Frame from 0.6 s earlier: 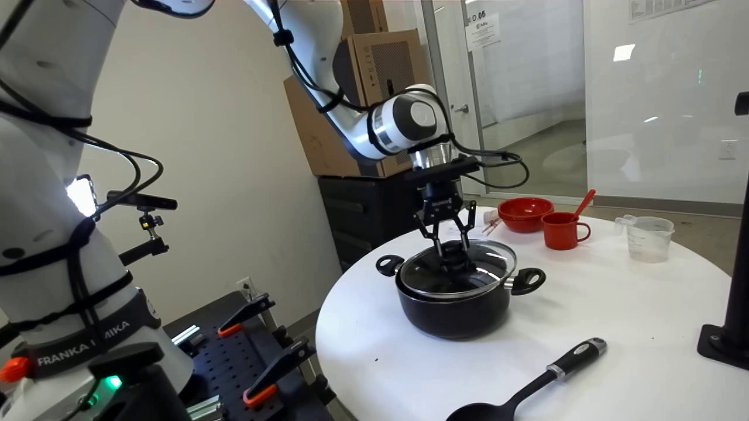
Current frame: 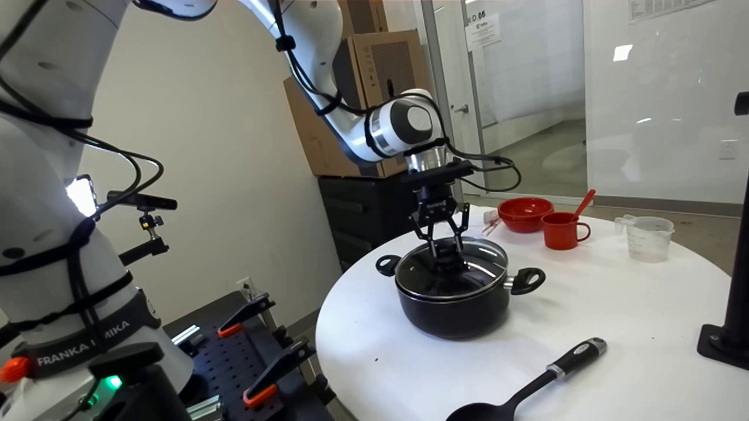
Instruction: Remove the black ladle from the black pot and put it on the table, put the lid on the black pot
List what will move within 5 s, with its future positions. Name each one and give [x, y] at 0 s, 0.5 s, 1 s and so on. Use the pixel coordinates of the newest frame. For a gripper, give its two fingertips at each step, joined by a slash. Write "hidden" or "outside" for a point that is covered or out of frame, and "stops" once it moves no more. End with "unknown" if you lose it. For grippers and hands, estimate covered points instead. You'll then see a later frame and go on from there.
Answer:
gripper: [459, 251]/[439, 256] [454, 252]/[433, 256] [449, 256]/[425, 260] [449, 250]/[436, 252] [447, 245]/[441, 247] [451, 242]/[422, 247] [451, 249]/[413, 255] [451, 254]/[428, 257] [451, 253]/[431, 256] [454, 251]/[433, 254] [456, 248]/[436, 252]

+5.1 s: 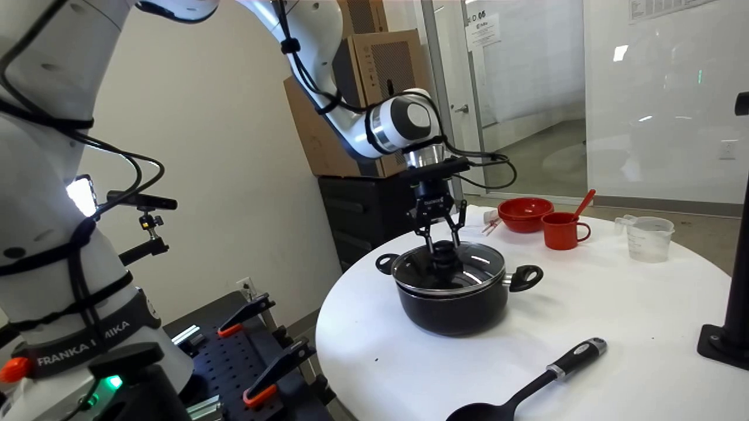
gripper: [457, 248]/[436, 252] [460, 248]/[440, 254] [461, 248]/[441, 254] [469, 240]/[434, 252] [465, 229]/[430, 242] [461, 227]/[424, 239] [467, 238]/[429, 249] [469, 248]/[431, 259] [465, 250]/[440, 258] stops

